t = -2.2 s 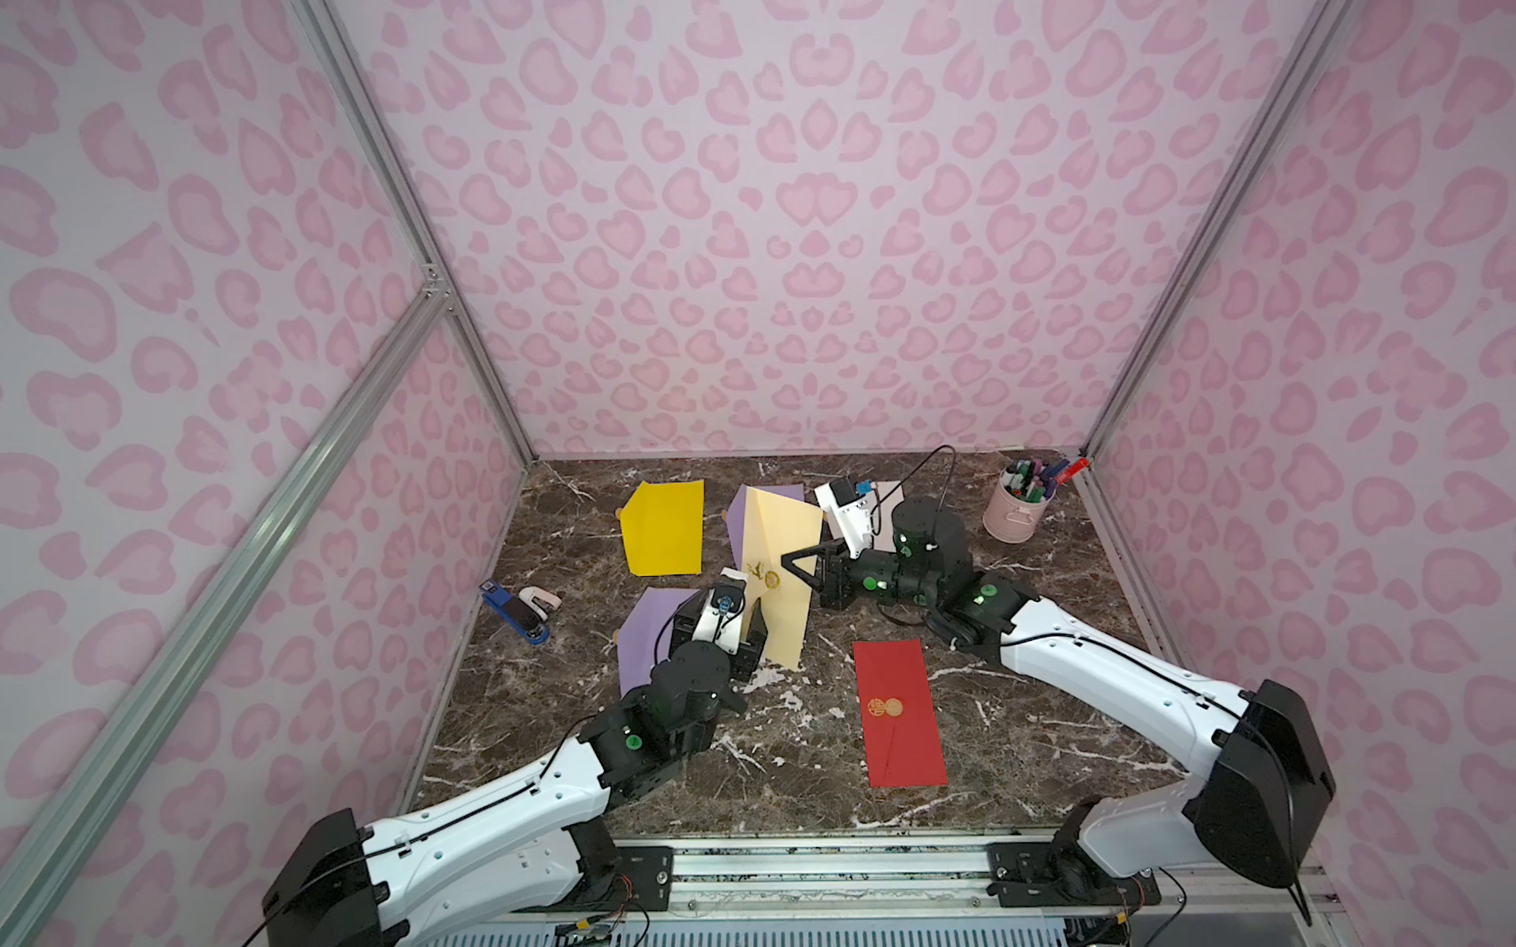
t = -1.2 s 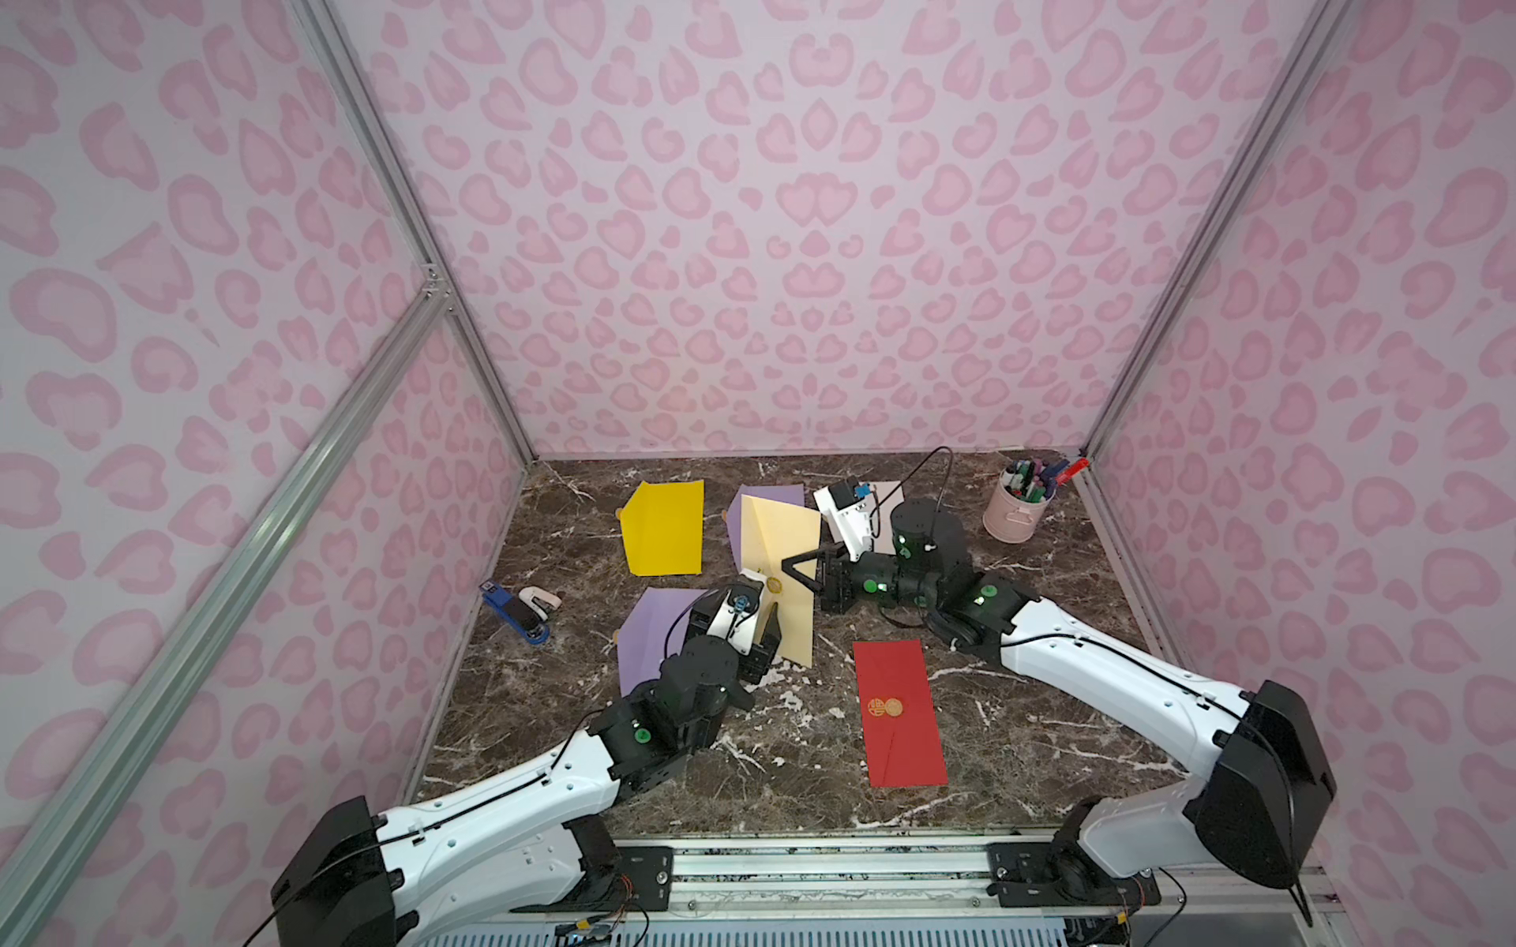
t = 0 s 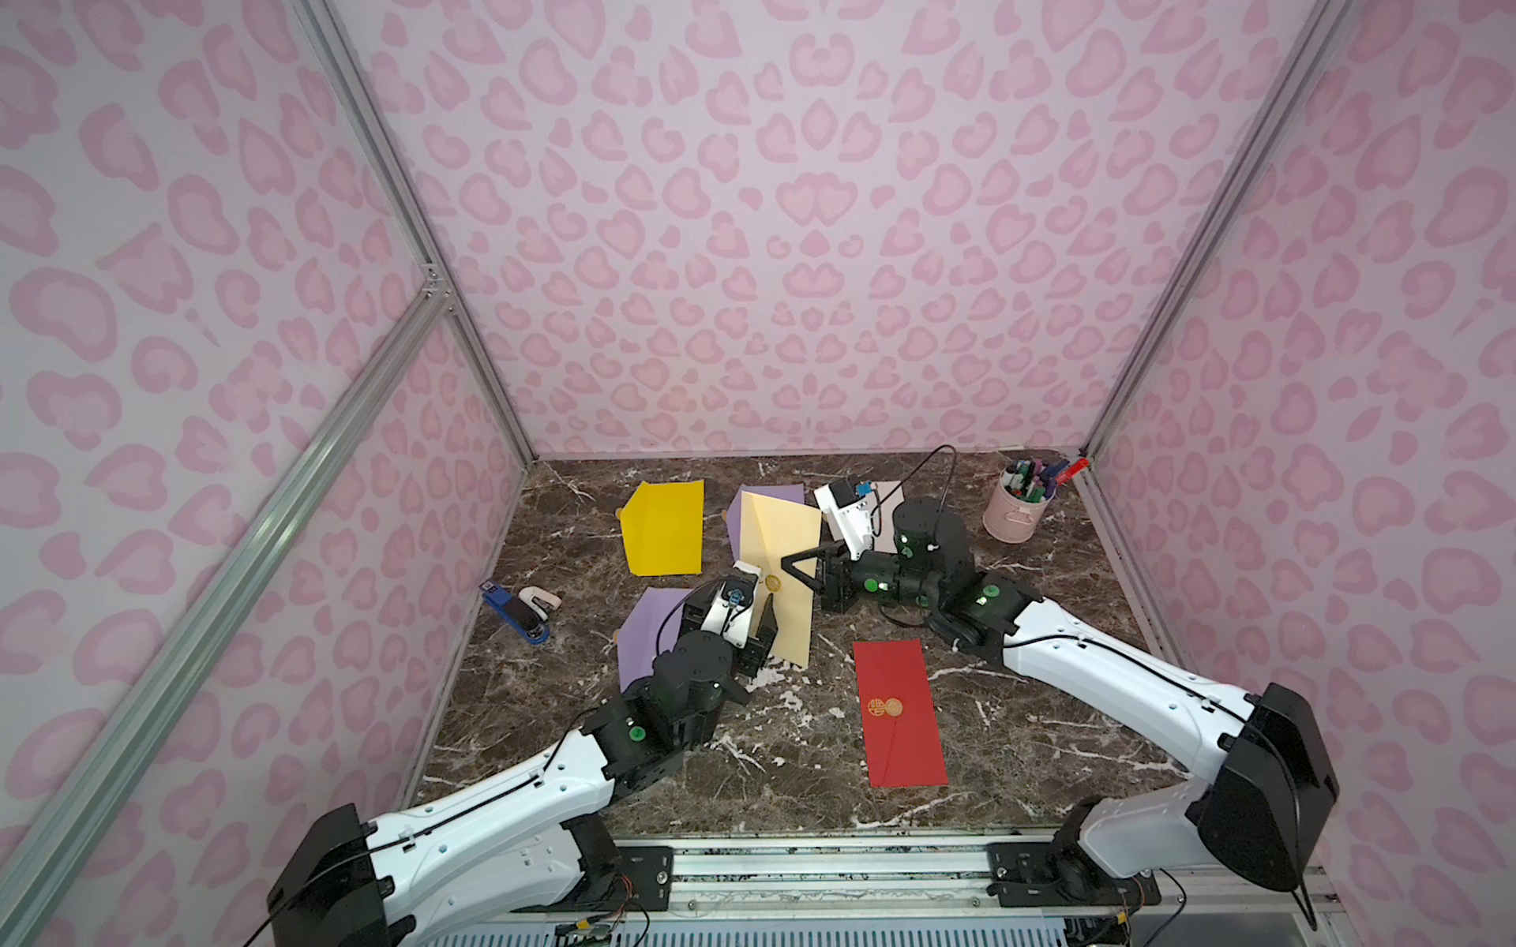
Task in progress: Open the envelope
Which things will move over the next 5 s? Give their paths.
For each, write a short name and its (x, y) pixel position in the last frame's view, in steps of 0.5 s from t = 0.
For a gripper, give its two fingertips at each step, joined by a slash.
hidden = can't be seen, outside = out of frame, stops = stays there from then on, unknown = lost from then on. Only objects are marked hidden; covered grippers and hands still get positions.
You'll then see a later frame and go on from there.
robot's left gripper: (721, 577)/(768, 595) (732, 575)/(778, 596) (720, 570)/(774, 600) (717, 577)/(764, 594) (715, 580)/(765, 598) (717, 577)/(770, 595) (708, 574)/(763, 590) (705, 572)/(760, 588) (696, 570)/(753, 585) (672, 571)/(731, 580) (644, 576)/(706, 578)

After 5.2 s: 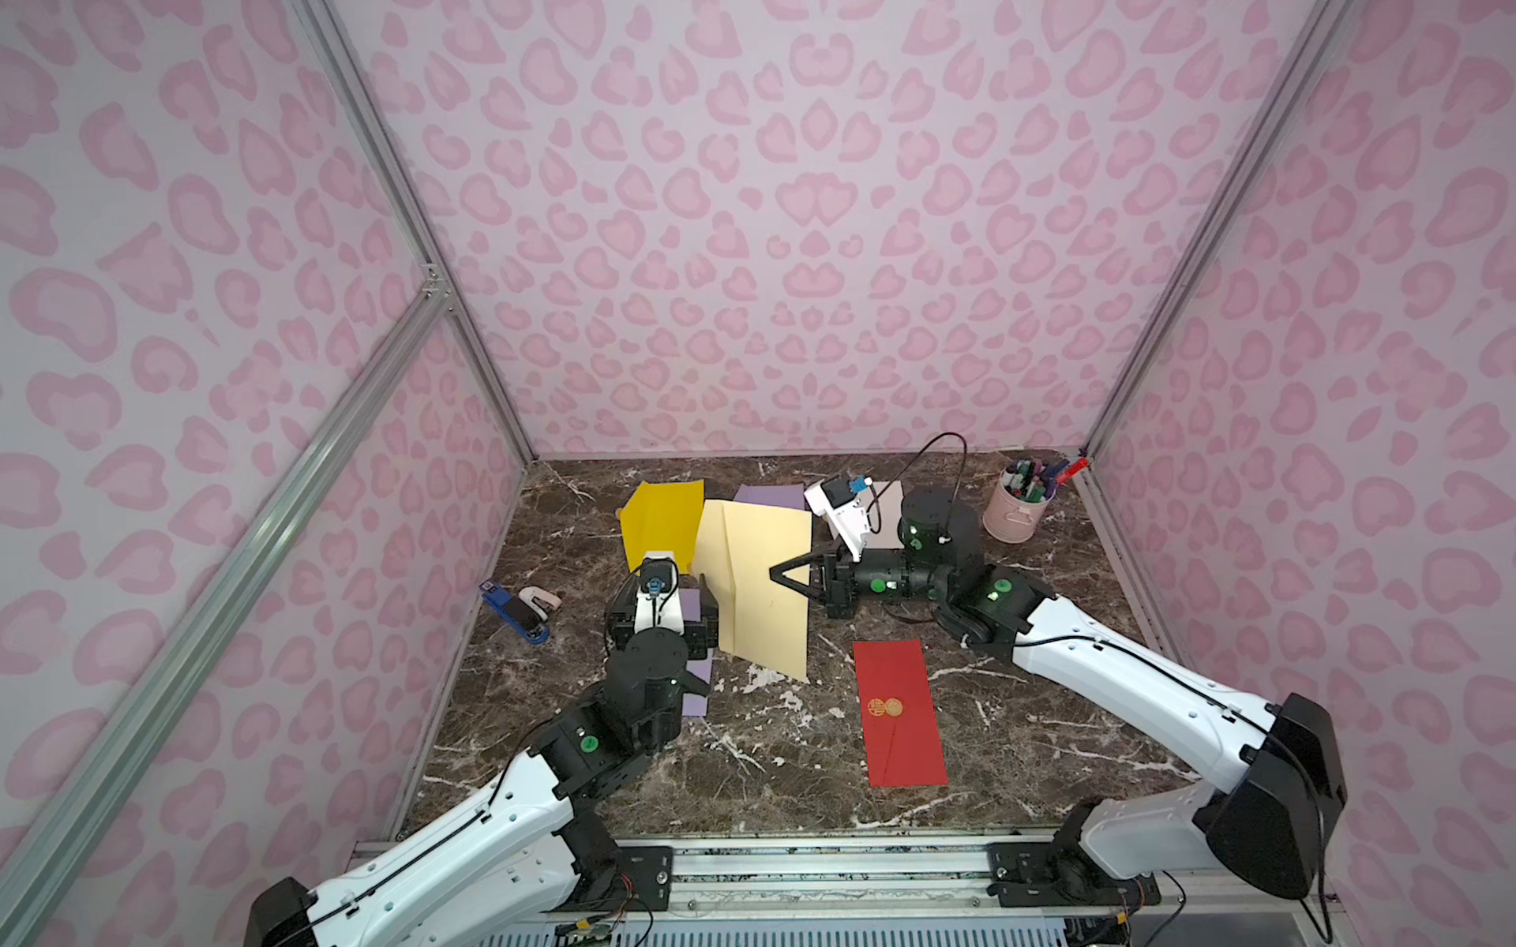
robot's left gripper: (638, 577)/(701, 577) (628, 581)/(694, 580) (688, 579)/(750, 605) (718, 588)/(750, 609) (741, 603)/(742, 604) (745, 608)/(746, 610) (741, 608)/(743, 609) (738, 605)/(739, 607) (718, 599)/(719, 600) (728, 593)/(729, 593) (729, 591)/(730, 592)
robot's right gripper: (771, 573)/(771, 573) (766, 587)/(766, 587) (797, 559)/(798, 559) (802, 561)/(802, 561) (798, 561)/(798, 561) (790, 558)/(796, 551) (780, 559)/(786, 552) (785, 569)/(787, 563) (791, 576)/(794, 564) (801, 582)/(803, 570) (811, 576)/(812, 563)

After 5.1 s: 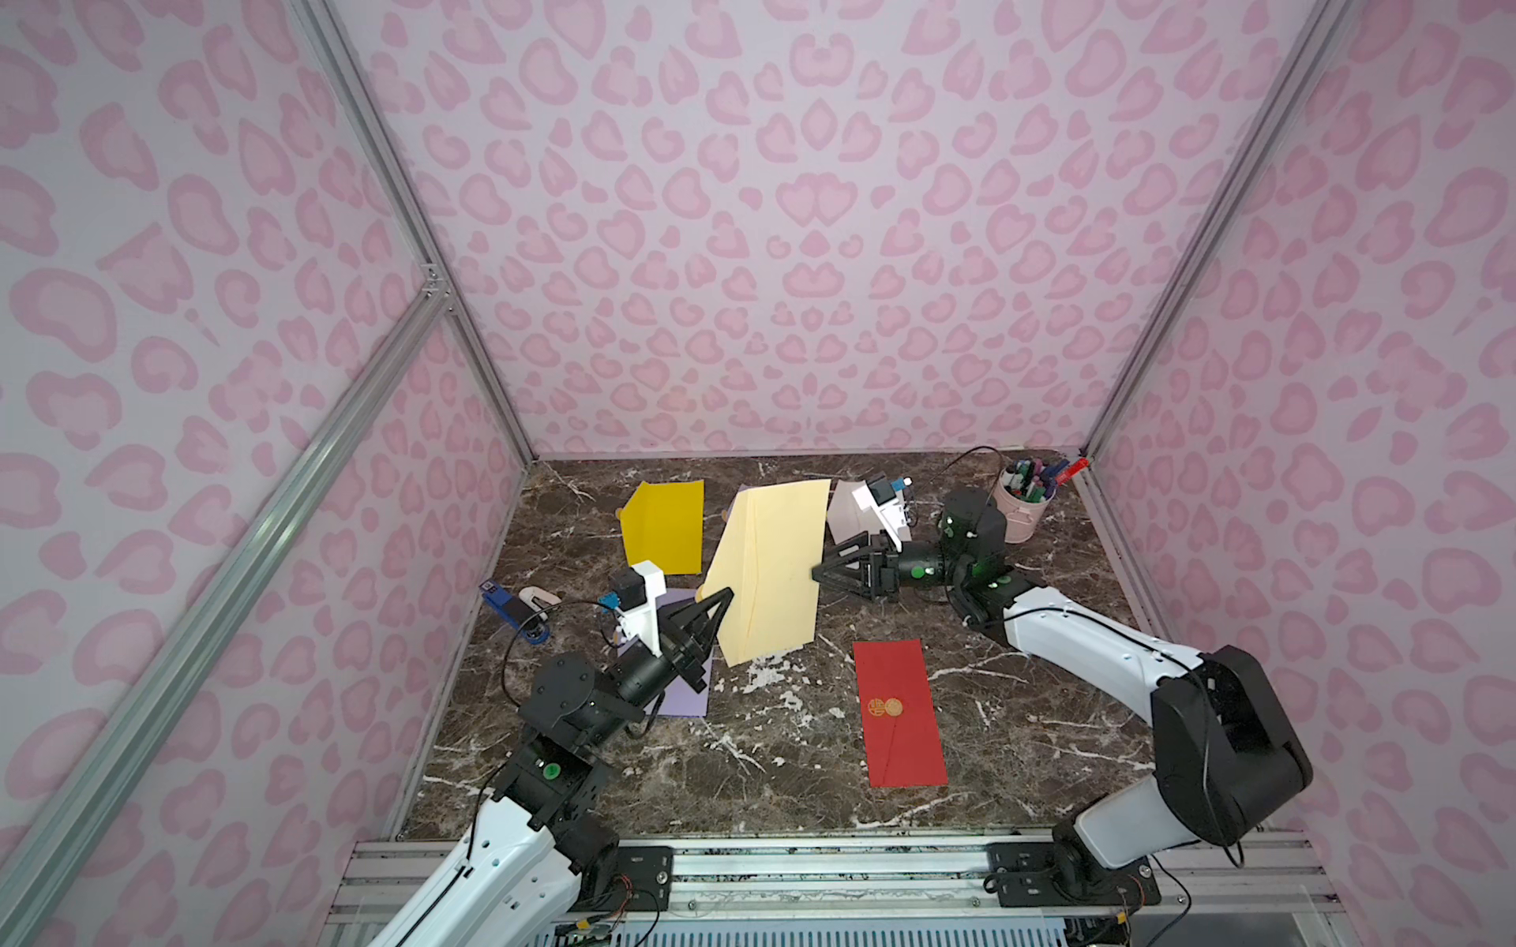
cream envelope: (770, 571) (777, 573) (780, 560) (795, 543) (785, 595) (776, 639) (772, 647) stops
robot's left gripper: (731, 591)/(732, 592) (735, 591)/(736, 591) (708, 575)/(752, 605) (656, 567)/(712, 591) (651, 572)/(710, 589) (654, 572)/(713, 589) (653, 572)/(711, 589) (653, 573)/(711, 590) (653, 573)/(712, 590) (659, 573)/(717, 589) (729, 580)/(777, 600)
robot's right gripper: (813, 573)/(813, 561) (817, 570)/(817, 569) (822, 561)/(822, 560) (839, 546)/(839, 546) (824, 600)/(824, 600) (812, 634)/(812, 634) (806, 637)/(807, 637) (804, 634)/(810, 637) (809, 632)/(820, 638) (821, 625)/(836, 632) (867, 586)/(891, 587)

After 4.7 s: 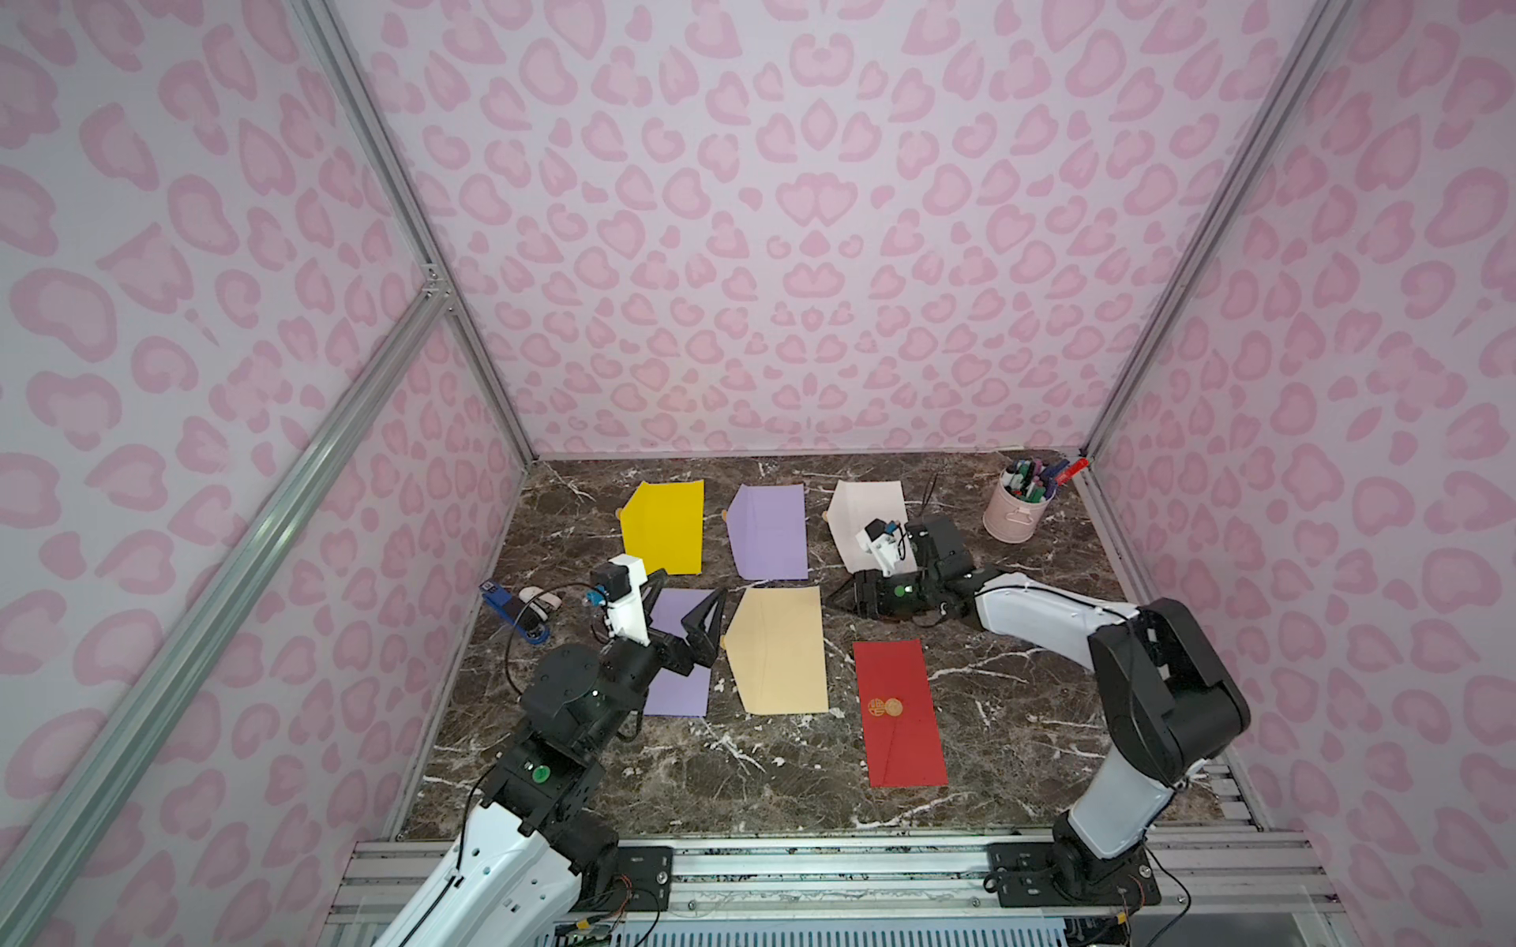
robot's left gripper: (669, 572)/(726, 589) (754, 595)/(798, 615) (814, 643)/(855, 660) (836, 659)/(876, 671) (855, 653)/(893, 665) (868, 644)/(905, 656) (870, 623)/(895, 635) (883, 692)/(885, 693) (870, 724)/(871, 725) stops
robot's right gripper: (827, 602)/(845, 606) (884, 615)/(907, 618) (909, 672)/(929, 674) (916, 709)/(933, 711) (911, 719)/(921, 720) (908, 716)/(923, 719) (915, 659)/(935, 662) (943, 632)/(962, 640) (931, 626)/(948, 634) stops

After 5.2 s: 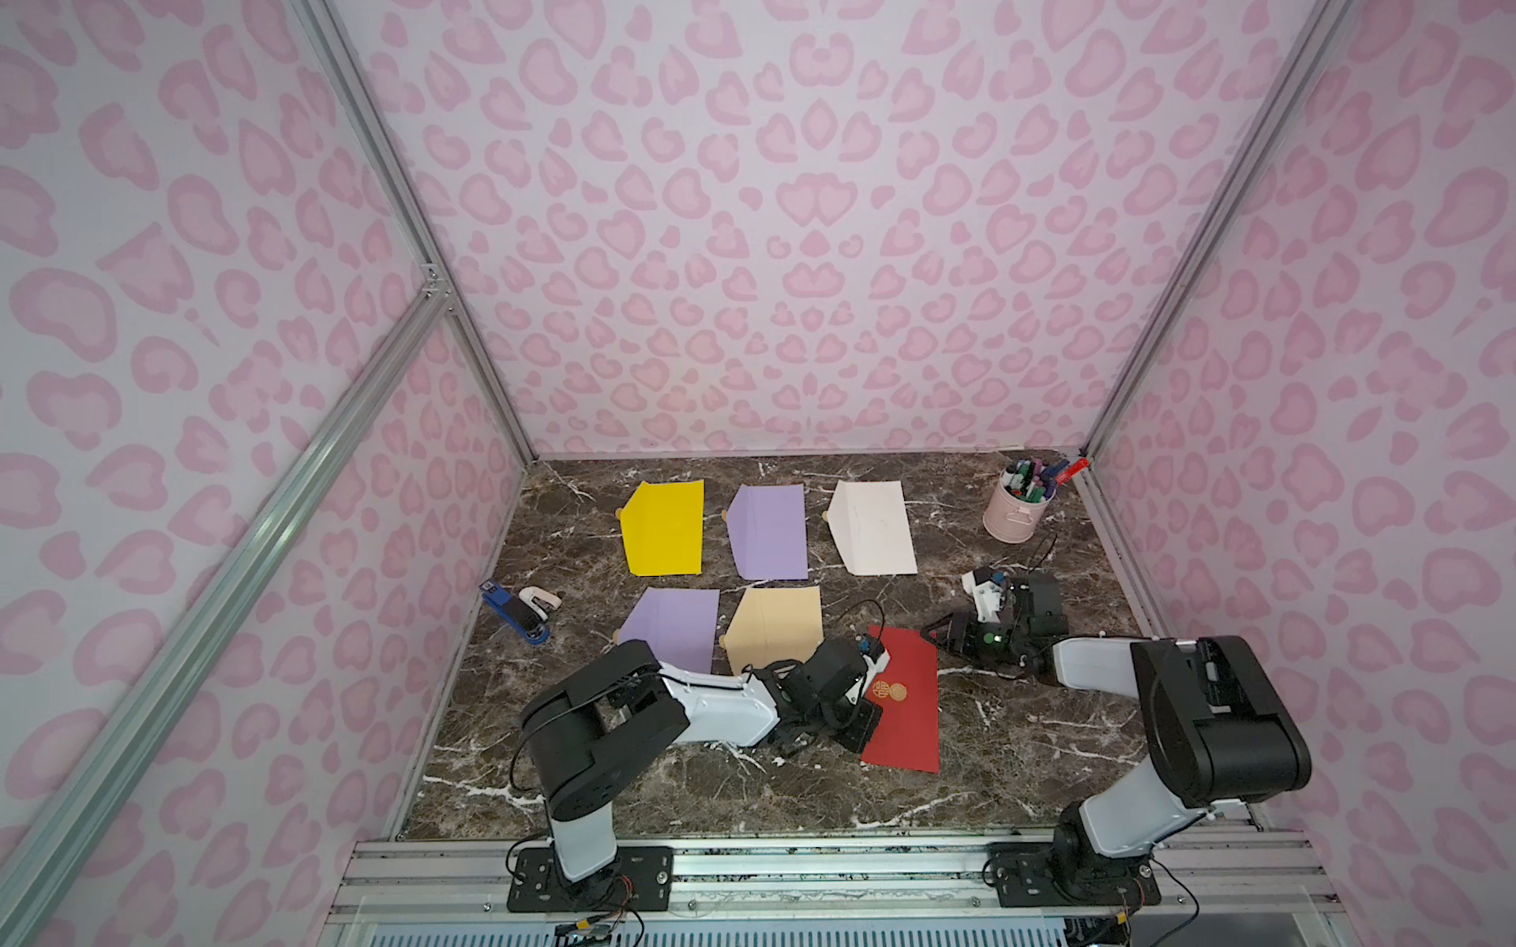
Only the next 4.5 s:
red envelope: (900, 696) (900, 689) (900, 682) (900, 675) (905, 597) (872, 580) (862, 575) (829, 591) stops
robot's left gripper: (874, 724)/(875, 724) (879, 722)/(880, 723) (882, 720)/(883, 721) (871, 702)/(872, 703) (808, 596)/(845, 614) (786, 583)/(819, 603) (783, 573)/(805, 602) (790, 575)/(805, 597) (796, 585)/(796, 586) (805, 583)/(805, 584)
robot's right gripper: (921, 633)/(934, 639) (912, 642)/(918, 646) (907, 662)/(908, 663) (910, 653)/(910, 653) (918, 577)/(918, 577) (887, 562)/(887, 562) (877, 559)/(877, 558) (842, 572)/(842, 572) stops

